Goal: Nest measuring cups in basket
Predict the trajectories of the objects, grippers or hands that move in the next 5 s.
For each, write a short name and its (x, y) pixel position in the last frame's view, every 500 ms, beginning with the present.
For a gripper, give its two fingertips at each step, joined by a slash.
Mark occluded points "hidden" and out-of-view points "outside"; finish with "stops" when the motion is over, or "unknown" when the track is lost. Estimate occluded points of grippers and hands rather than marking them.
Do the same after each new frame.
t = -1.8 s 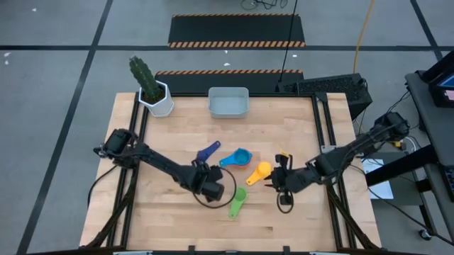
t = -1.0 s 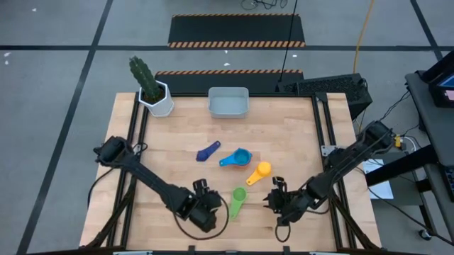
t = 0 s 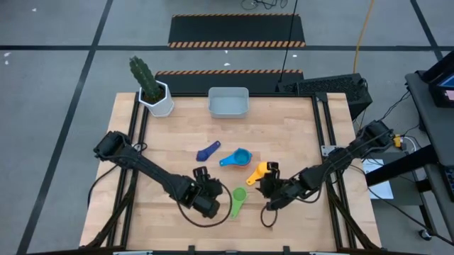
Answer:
yellow measuring cup: (260, 173) (260, 173) (260, 173) (262, 171) (263, 167) (268, 171) (270, 176) (273, 182) (270, 186) (266, 188) (265, 188)
robot's left gripper: (214, 182)/(217, 194) (220, 183)/(222, 195) (220, 182)/(223, 195) (219, 184)/(221, 197) (219, 184)/(221, 197) (219, 184)/(221, 197) (233, 186)/(235, 199) (245, 183)/(247, 197) (253, 181)/(256, 195) (259, 181)/(262, 195) (262, 191)/(262, 192)
robot's right gripper: (256, 187)/(256, 181) (253, 186)/(253, 176) (249, 187)/(249, 178) (248, 180)/(250, 172) (250, 176)/(250, 174) (251, 176)/(251, 176) (251, 179)/(251, 179) (254, 184)/(254, 184) (257, 189)/(257, 189) (256, 192)/(256, 192) (256, 194)/(256, 194)

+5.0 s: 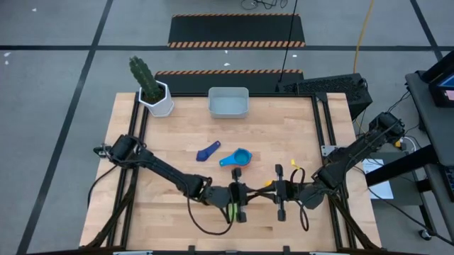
yellow measuring cup: (265, 188) (262, 187) (258, 182) (247, 171) (245, 166) (248, 167) (250, 171) (252, 173) (257, 176) (260, 182) (262, 187)
robot's left gripper: (262, 191)/(262, 192) (258, 194)/(258, 195) (253, 187)/(253, 188) (241, 179)/(241, 179) (237, 173)/(237, 174) (239, 174)/(240, 174) (242, 177)/(242, 177) (243, 177)/(243, 178) (252, 182)/(252, 183) (246, 179)/(247, 187) (227, 186)/(227, 197)
robot's right gripper: (256, 194)/(256, 194) (259, 194)/(259, 189) (270, 188)/(271, 179) (271, 186)/(273, 177) (266, 180)/(269, 171) (265, 174)/(269, 166) (263, 171)/(268, 163) (264, 170)/(267, 164) (265, 168)/(265, 168) (265, 172)/(265, 172) (265, 178)/(265, 178)

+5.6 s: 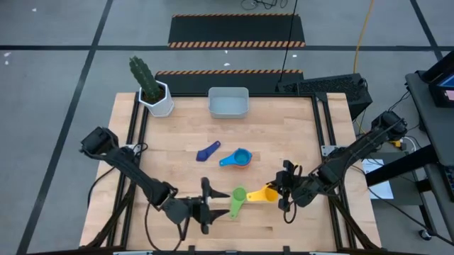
yellow measuring cup: (265, 194) (265, 203) (265, 203) (264, 201) (262, 197) (254, 187) (242, 171) (235, 160) (236, 158) (236, 155) (236, 154)
robot's left gripper: (231, 196)/(230, 211) (246, 206)/(244, 214) (251, 204)/(249, 208) (253, 203)/(252, 204) (253, 201)/(253, 201) (239, 186)/(239, 186) (220, 168)/(220, 168) (225, 160)/(225, 160) (226, 156)/(226, 156) (226, 152)/(226, 152) (227, 151)/(226, 152)
robot's right gripper: (267, 186)/(267, 185) (265, 195)/(265, 195) (264, 196)/(264, 196) (264, 196)/(264, 195) (261, 193)/(261, 189) (258, 169)/(260, 161) (260, 155)/(263, 147) (259, 157)/(263, 149) stops

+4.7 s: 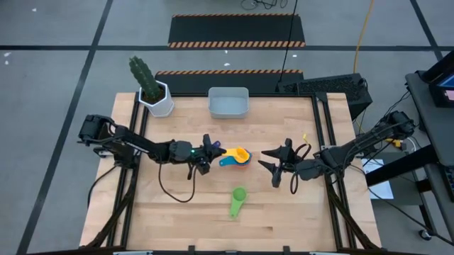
robot's left gripper: (227, 152)/(227, 152) (226, 152)/(226, 152) (228, 152)/(228, 153) (230, 152)/(229, 154) (229, 153)/(228, 160) (224, 157)/(222, 166) (222, 150)/(223, 159) (220, 148)/(224, 165) (226, 155)/(229, 172) (229, 156)/(233, 168) (229, 158)/(231, 164)

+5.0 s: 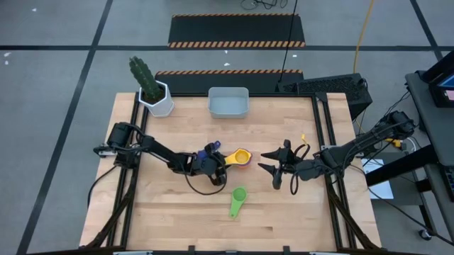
robot's left gripper: (229, 158)/(231, 164) (229, 157)/(231, 165) (211, 151)/(214, 162) (206, 144)/(208, 149) (204, 148)/(205, 152) (212, 164)/(212, 169) (221, 203)/(220, 210) (227, 214)/(228, 220) (232, 206)/(236, 217) (233, 206)/(237, 216) (236, 201)/(242, 212)
robot's right gripper: (258, 163)/(261, 155) (258, 163)/(261, 155) (258, 163)/(261, 155) (258, 164)/(261, 156) (258, 164)/(261, 156) (258, 164)/(261, 156) (258, 164)/(260, 156) (257, 169)/(258, 161) (260, 181)/(261, 172) (262, 185)/(262, 176) (262, 185)/(262, 176)

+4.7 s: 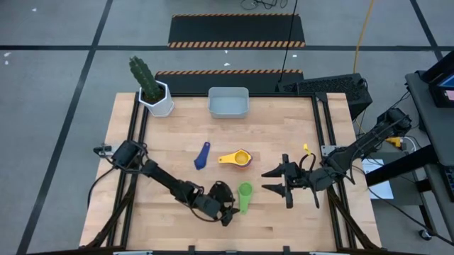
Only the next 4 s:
robot's left gripper: (235, 201)/(240, 211) (239, 200)/(245, 211) (244, 201)/(247, 207) (245, 201)/(246, 202) (246, 208)/(246, 209) (245, 204)/(248, 209) (244, 203)/(248, 211) (242, 203)/(246, 212) (242, 207)/(243, 210)
robot's right gripper: (262, 185)/(262, 176) (262, 185)/(262, 176) (262, 185)/(262, 176) (266, 185)/(267, 178) (268, 190)/(270, 187) (259, 196)/(262, 193) (253, 202)/(255, 199) (246, 207)/(247, 203) (247, 208)/(248, 205)

